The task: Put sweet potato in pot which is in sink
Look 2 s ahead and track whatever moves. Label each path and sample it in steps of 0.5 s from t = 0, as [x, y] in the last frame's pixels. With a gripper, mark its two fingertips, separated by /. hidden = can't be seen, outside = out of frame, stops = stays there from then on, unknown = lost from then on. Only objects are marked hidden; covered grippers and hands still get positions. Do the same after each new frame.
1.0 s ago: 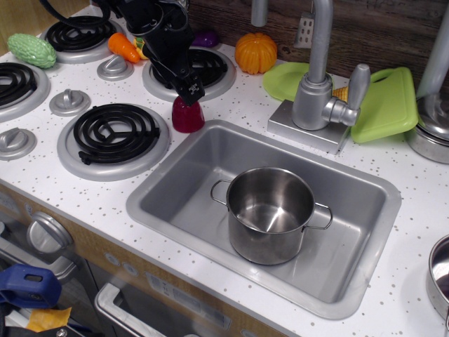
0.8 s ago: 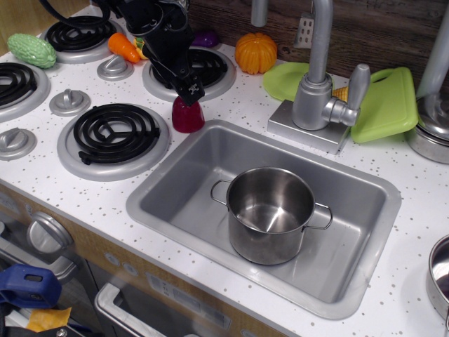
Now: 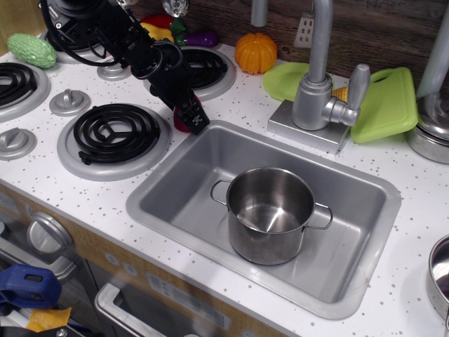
dark red sweet potato: [188, 115] [201, 122] [222, 133] [251, 178] [262, 221]
black robot gripper: [179, 112]/[197, 133] [190, 120]/[213, 138] [208, 133]/[240, 147] [234, 173]/[270, 182] [231, 180]/[276, 189]

